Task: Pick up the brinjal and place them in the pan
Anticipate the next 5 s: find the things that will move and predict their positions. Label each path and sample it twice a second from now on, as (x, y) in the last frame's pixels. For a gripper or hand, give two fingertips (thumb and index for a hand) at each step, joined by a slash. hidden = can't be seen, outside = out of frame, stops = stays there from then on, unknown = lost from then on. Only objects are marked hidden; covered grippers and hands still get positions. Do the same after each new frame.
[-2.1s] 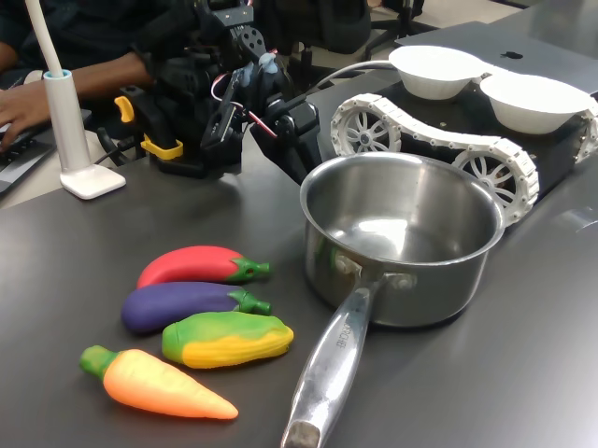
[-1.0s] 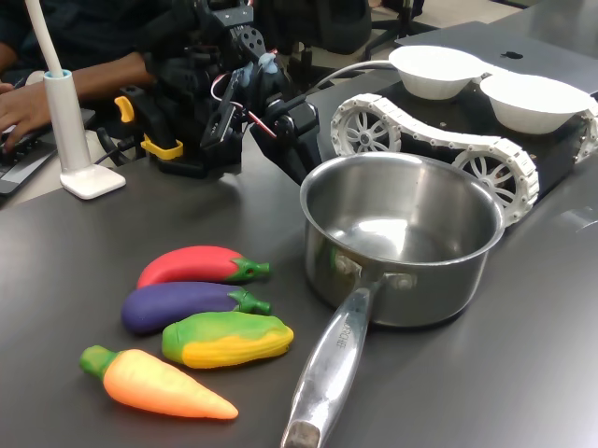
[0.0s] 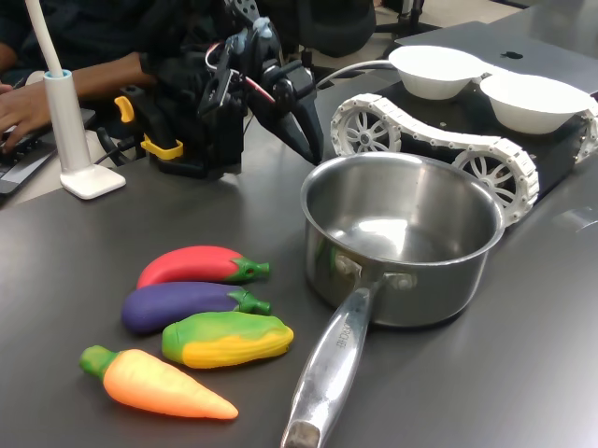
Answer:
black robot gripper: (319, 162)/(314, 164) (308, 146)/(305, 147) (300, 116)/(296, 117) (289, 99)/(285, 100) (277, 97)/(273, 98) (255, 131)/(251, 131) (227, 161)/(223, 161) (199, 185)/(196, 182) (178, 214)/(176, 210) (163, 243)/(159, 235) (168, 271)/(158, 252)

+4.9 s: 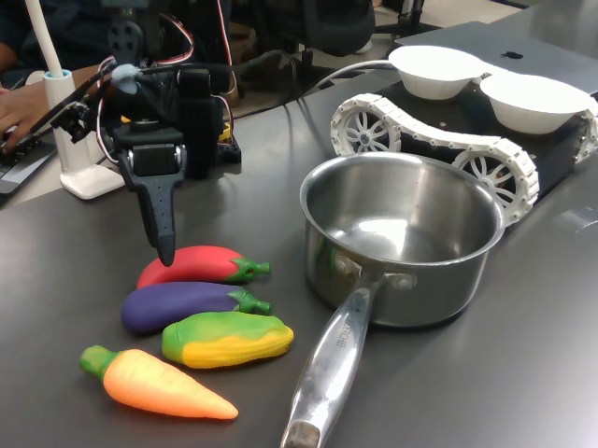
purple toy brinjal: (190, 305) (190, 305) (190, 305) (190, 305) (190, 305) (189, 301) (171, 258) (154, 215) (148, 159) (205, 81) (273, 33)
black robot gripper: (167, 265)/(157, 247) (169, 297)/(162, 272) (175, 321)/(168, 289) (178, 332)/(171, 299) (175, 334)/(170, 301) (173, 323)/(169, 300) (153, 277)/(153, 255) (134, 230)/(136, 210) (125, 172)/(129, 155) (178, 91)/(178, 81) (254, 43)/(246, 39)

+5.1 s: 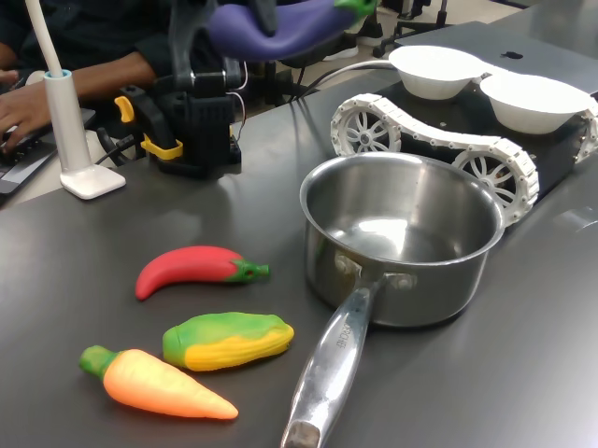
purple toy brinjal: (287, 25) (358, 33) (401, 68) (407, 91) (398, 140) (395, 164) (400, 178) (398, 227) (397, 275) stops
black robot gripper: (270, 35)/(260, 33) (346, 42)/(329, 43) (391, 79)/(370, 80) (397, 103)/(377, 104) (387, 153)/(367, 153) (387, 175)/(363, 175) (401, 167)/(365, 177) (410, 127)/(376, 163) (419, 87)/(387, 148) (405, 67)/(384, 107) (391, 46)/(381, 65)

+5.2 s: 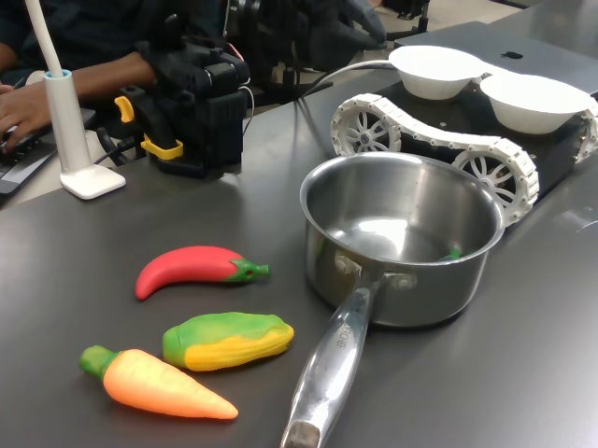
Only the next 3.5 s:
black robot gripper: (385, 38)/(379, 49) (365, 73)/(361, 77) (344, 130)/(340, 133) (329, 168)/(324, 170) (319, 184)/(314, 186) (315, 190)/(309, 192) stops
human hand: (2, 122)/(0, 140) (2, 122)/(0, 140) (2, 122)/(0, 140) (9, 99)/(6, 116) (21, 60)/(16, 77) (30, 33)/(26, 52) (49, 1)/(44, 7) (64, 0)/(59, 8)

